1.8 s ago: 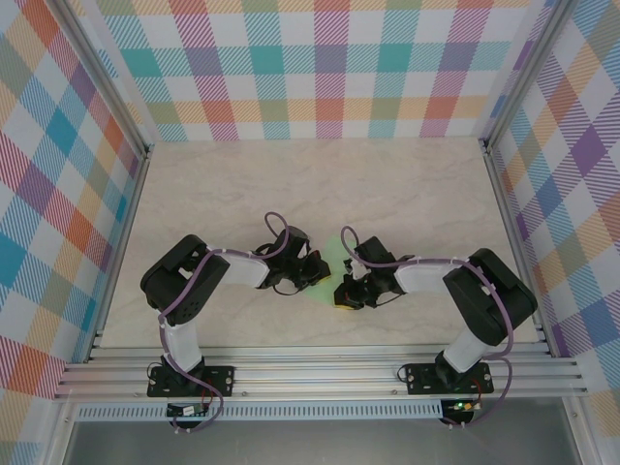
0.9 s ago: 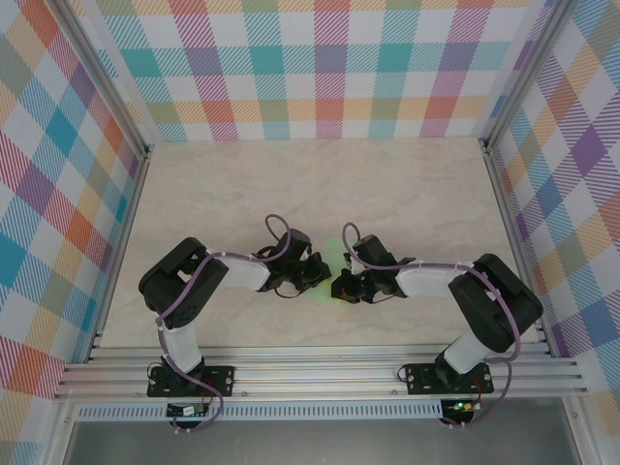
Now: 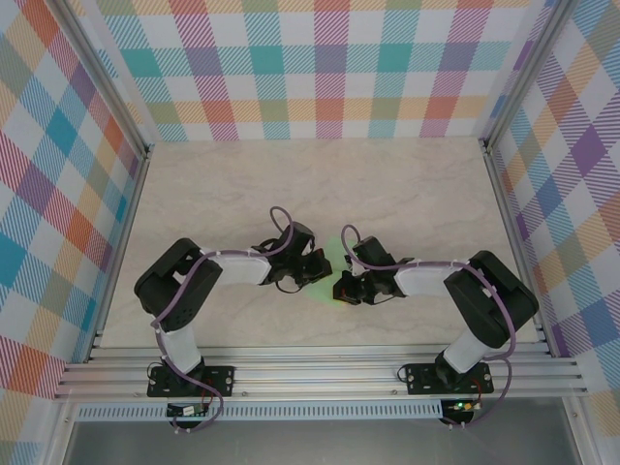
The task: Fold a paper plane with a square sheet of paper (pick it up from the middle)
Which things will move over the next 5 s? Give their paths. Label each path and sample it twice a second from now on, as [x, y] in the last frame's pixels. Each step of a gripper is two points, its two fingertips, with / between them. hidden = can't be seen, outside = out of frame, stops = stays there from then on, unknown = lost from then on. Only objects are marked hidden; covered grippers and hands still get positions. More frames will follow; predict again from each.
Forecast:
robot's left gripper: [331, 273]/[331, 273] [326, 273]/[326, 273] [319, 265]/[319, 265] [316, 258]/[316, 258] [316, 248]/[316, 248] [325, 269]/[325, 269] [325, 269]/[325, 269] [325, 269]/[325, 269] [325, 269]/[325, 269] [326, 269]/[326, 269] [324, 261]/[324, 261]
robot's right gripper: [333, 298]/[333, 298] [333, 298]/[333, 298] [333, 298]/[333, 298] [333, 298]/[333, 298] [332, 298]/[333, 298] [333, 295]/[334, 295] [325, 286]/[327, 287] [325, 289]/[327, 290] [332, 302]/[335, 303] [338, 305]/[349, 308] [346, 260]/[375, 272]

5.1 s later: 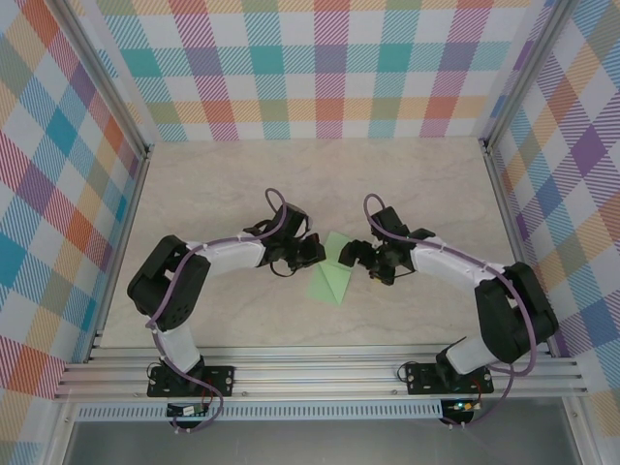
light green paper sheet: [332, 268] [332, 268] [332, 270] [332, 270] [335, 266] [344, 254] [352, 242] [354, 239] [348, 249] [343, 259] [339, 264]
robot's left gripper: [325, 258]/[325, 258] [326, 259]/[326, 259] [328, 265]/[328, 265] [326, 267]/[326, 267] [325, 267]/[325, 267] [322, 257]/[322, 257] [293, 247]/[293, 247] [261, 255]/[264, 254] [245, 262]/[249, 260] [297, 246]/[299, 245] [329, 244]/[329, 244]
robot's right gripper: [343, 263]/[370, 275] [339, 269]/[353, 278] [337, 271]/[350, 281] [337, 272]/[348, 281] [334, 273]/[345, 281] [336, 276]/[339, 278] [335, 253]/[336, 253] [368, 248]/[369, 247] [309, 280]/[325, 276] [334, 283]/[338, 285] [318, 286]/[322, 288]

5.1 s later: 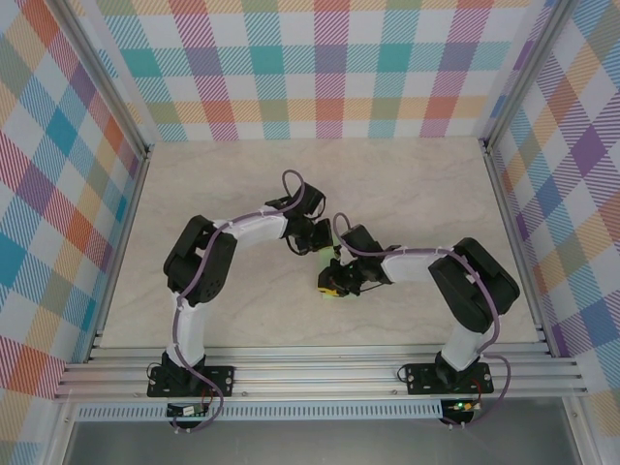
robot's left gripper: [329, 245]/[329, 245] [324, 245]/[324, 245] [325, 238]/[329, 237] [325, 254]/[327, 253] [323, 258]/[324, 258] stops
robot's right gripper: [318, 287]/[322, 289] [320, 292]/[323, 294] [355, 280]/[364, 286] [351, 287]/[362, 294] [350, 287]/[360, 293] [343, 284]/[353, 290] [329, 292]/[341, 300] [323, 293]/[335, 302] [326, 288]/[338, 297] [337, 272]/[352, 283] [340, 255]/[357, 265]

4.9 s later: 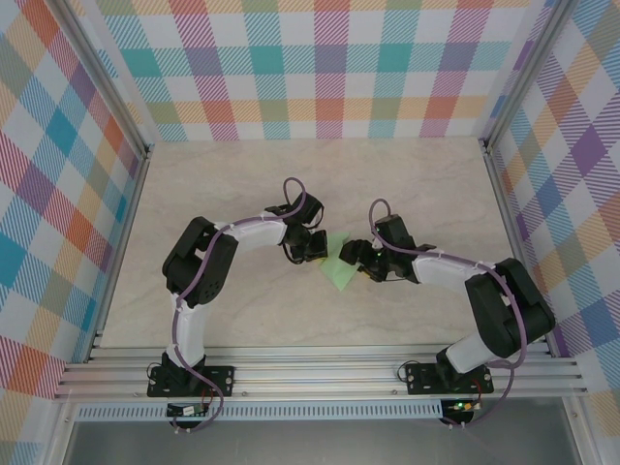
robot's left gripper: [323, 258]/[324, 258] [323, 258]/[324, 258] [324, 258]/[324, 258] [324, 258]/[325, 257] [322, 255]/[325, 254] [327, 268]/[329, 268] stops
robot's right gripper: [341, 257]/[357, 268] [339, 261]/[352, 268] [349, 267]/[364, 277] [345, 275]/[355, 281] [343, 273]/[353, 279] [343, 267]/[354, 274] [348, 265]/[358, 272] [349, 263]/[358, 269] [349, 271]/[359, 278] [346, 272]/[355, 278] [343, 259]/[352, 266]

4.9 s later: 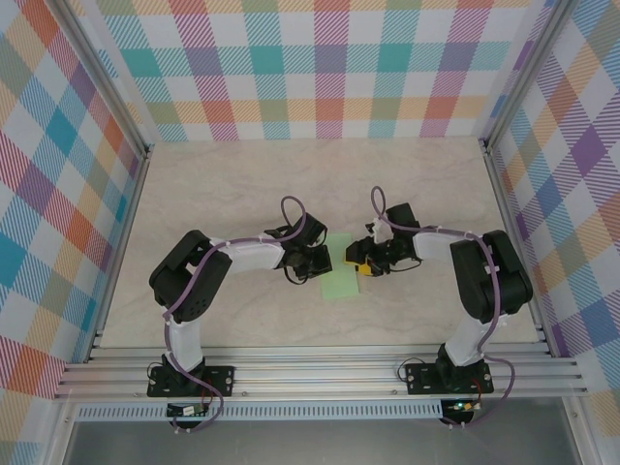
robot's left gripper: [327, 271]/[328, 270] [323, 267]/[329, 266] [332, 282]/[342, 286] [336, 288]/[354, 302] [340, 285]/[352, 295] [344, 290]/[344, 290] [338, 285]/[354, 298] [343, 284]/[348, 288] [344, 285]/[344, 285] [334, 287]/[334, 287] [335, 288]/[335, 288]
robot's right gripper: [343, 261]/[353, 268] [347, 266]/[352, 269] [348, 265]/[350, 266] [348, 266]/[350, 267] [347, 266]/[350, 268] [347, 265]/[350, 267] [347, 265]/[349, 266] [347, 265]/[349, 266] [351, 261]/[356, 265] [353, 246]/[356, 248] [337, 247]/[339, 249]

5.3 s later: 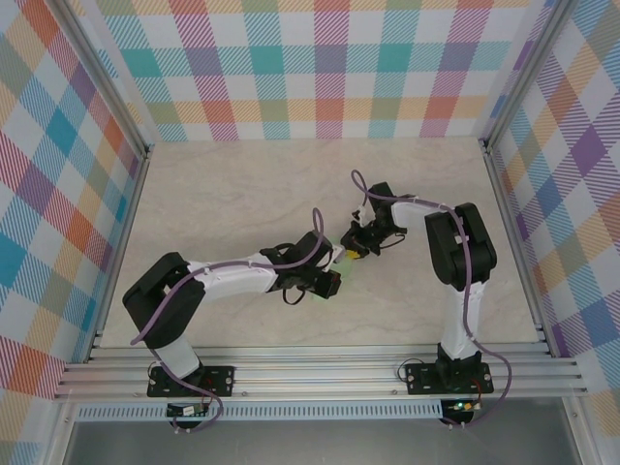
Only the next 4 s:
robot's left gripper: [336, 286]/[336, 286] [331, 280]/[331, 280] [325, 280]/[325, 280] stops
robot's right gripper: [340, 253]/[342, 254] [340, 255]/[343, 256] [340, 255]/[343, 256] [340, 255]/[343, 256] [340, 255]/[342, 256] [340, 256]/[343, 257] [341, 252]/[345, 254] [354, 267]/[354, 267] [328, 297]/[328, 297]

